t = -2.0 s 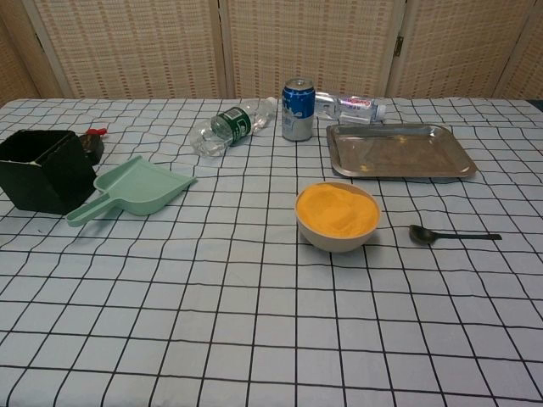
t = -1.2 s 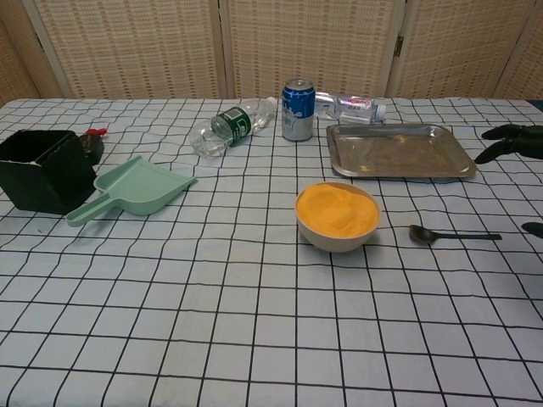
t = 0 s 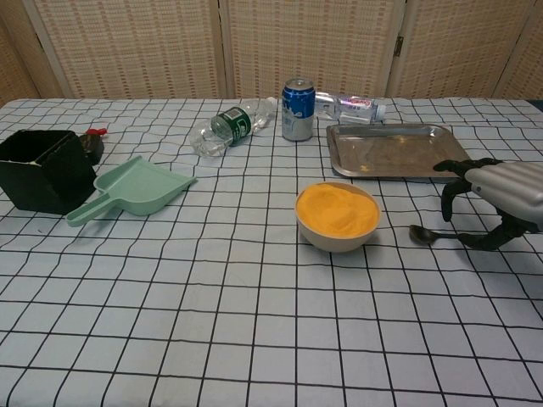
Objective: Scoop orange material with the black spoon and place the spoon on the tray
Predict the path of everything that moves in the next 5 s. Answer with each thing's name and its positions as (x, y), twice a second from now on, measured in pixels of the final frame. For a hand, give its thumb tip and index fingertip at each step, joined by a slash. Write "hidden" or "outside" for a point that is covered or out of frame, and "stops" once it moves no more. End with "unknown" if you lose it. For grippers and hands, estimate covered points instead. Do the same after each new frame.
black spoon: (450, 236) (450, 236) (450, 236) (451, 238) (455, 234) (435, 200) (379, 168) (359, 182) (357, 195) (356, 200) (356, 200)
five-fingered robot hand: (459, 237)/(447, 220) (451, 242)/(442, 228) (446, 241)/(439, 232) (444, 242)/(438, 236) (445, 237)/(441, 230) (426, 203)/(422, 197) (370, 172)/(367, 165) (353, 187)/(349, 178) (355, 191)/(346, 179) (378, 181)/(367, 169) (405, 183)/(391, 163)

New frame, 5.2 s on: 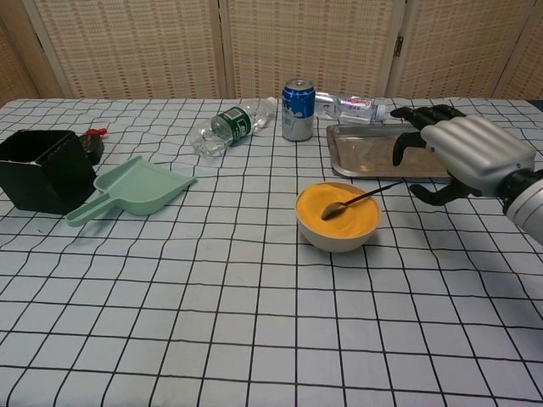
black spoon: (356, 200) (356, 200) (356, 200) (356, 200) (357, 200) (357, 199) (354, 195) (355, 189) (358, 174) (369, 167) (352, 181)
five-fingered robot hand: (411, 187)/(396, 165) (402, 193)/(396, 179) (394, 193)/(392, 184) (397, 188)/(395, 181) (396, 188)/(392, 180) (396, 187)/(391, 180) (395, 187)/(391, 181) (396, 179)/(392, 174) (399, 159)/(395, 153) (409, 145)/(403, 139) (391, 158)/(386, 153)

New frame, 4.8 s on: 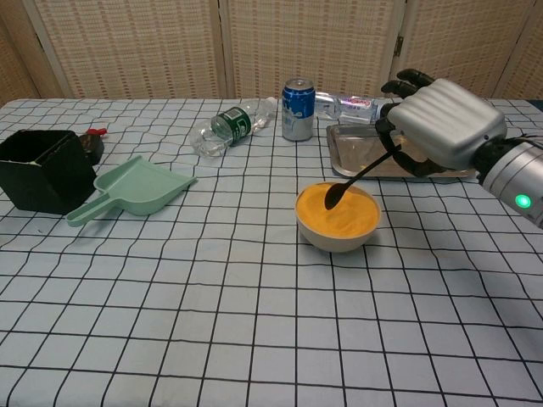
black spoon: (357, 177) (342, 187) (350, 196) (353, 186) (345, 185) (352, 193) (368, 194) (384, 190) (373, 192) (357, 179) (375, 187)
five-fingered robot hand: (397, 155)/(392, 150) (380, 165)/(375, 159) (393, 172)/(387, 167) (393, 161)/(387, 157) (384, 162)/(379, 156) (391, 169)/(386, 165) (407, 169)/(402, 164) (423, 165)/(417, 159) (411, 167)/(406, 162) (397, 157)/(392, 152) (414, 164)/(409, 159)

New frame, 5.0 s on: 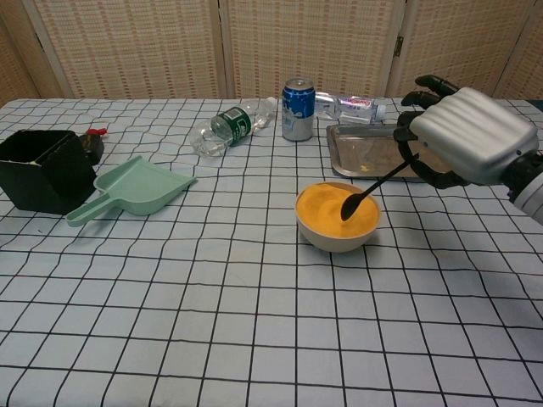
black spoon: (375, 187) (369, 197) (363, 181) (364, 164) (349, 180) (349, 194) (366, 185) (363, 167) (378, 149) (396, 136) (391, 146)
five-fingered robot hand: (414, 164)/(409, 159) (406, 171)/(400, 167) (403, 159)/(398, 154) (406, 144)/(400, 138) (389, 159)/(384, 153) (392, 175)/(387, 170) (406, 162)/(401, 157) (404, 144)/(399, 138) (422, 134)/(417, 127) (438, 127)/(434, 121) (432, 143)/(428, 137)

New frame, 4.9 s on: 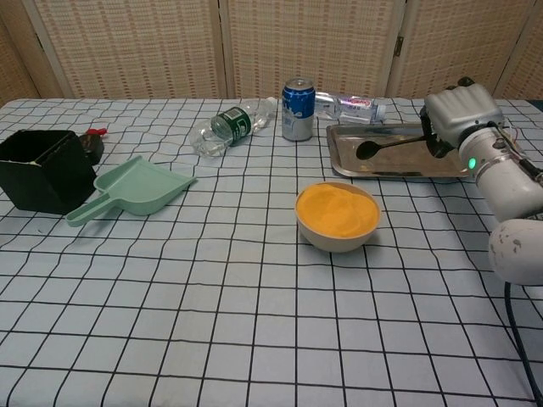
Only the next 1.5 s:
black spoon: (391, 145) (393, 152) (389, 159) (389, 159)
five-fingered robot hand: (432, 142)/(428, 136) (433, 150)/(428, 143) (433, 137)/(422, 86) (419, 138)/(408, 70)

